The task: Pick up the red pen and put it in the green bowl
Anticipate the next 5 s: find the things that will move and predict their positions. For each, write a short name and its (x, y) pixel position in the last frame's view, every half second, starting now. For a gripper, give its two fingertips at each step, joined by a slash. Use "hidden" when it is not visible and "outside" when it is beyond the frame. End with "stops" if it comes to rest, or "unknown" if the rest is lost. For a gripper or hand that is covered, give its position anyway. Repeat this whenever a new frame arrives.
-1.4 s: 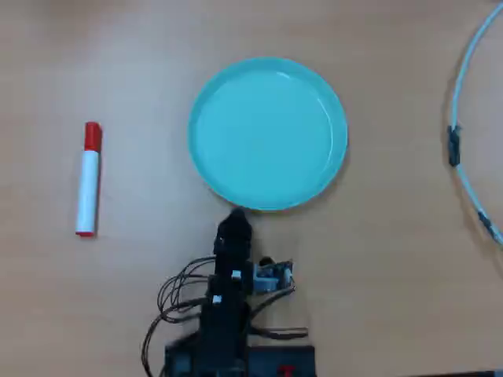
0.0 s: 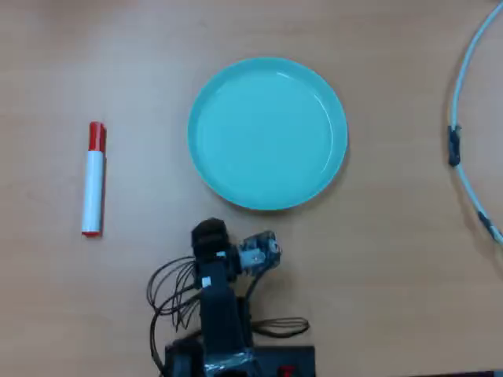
white marker pen with red cap: (94, 179) (95, 179) (95, 179) (86, 179) (89, 179) (89, 179) (86, 179) (92, 180) (99, 168) (178, 137) (266, 147)
gripper: (207, 218)/(210, 231) (170, 191)/(179, 205) (106, 173)/(129, 180) (55, 180)/(103, 186) (41, 195)/(88, 196) (47, 194)/(91, 199) (71, 205)/(84, 207) (78, 208)/(81, 210) (65, 190)/(68, 193) (134, 133)/(135, 137) (230, 136)/(229, 140)

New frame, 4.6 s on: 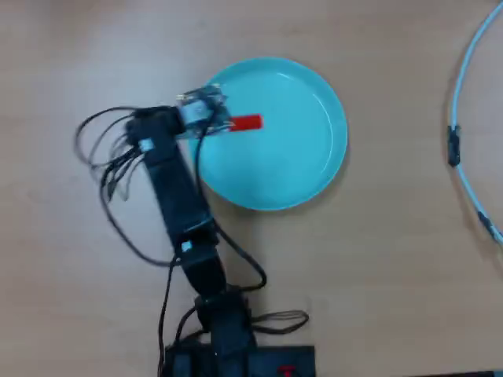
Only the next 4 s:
white marker pen with red cap: (197, 130) (266, 148) (265, 151) (262, 152) (260, 157) stops
gripper: (155, 128)/(156, 132) (234, 137)/(233, 140) (231, 143)/(230, 146) (230, 133)/(226, 149) (222, 122)/(217, 151) (217, 171)/(214, 204) (223, 210)/(220, 244) (225, 221)/(222, 253) (222, 219)/(220, 248)

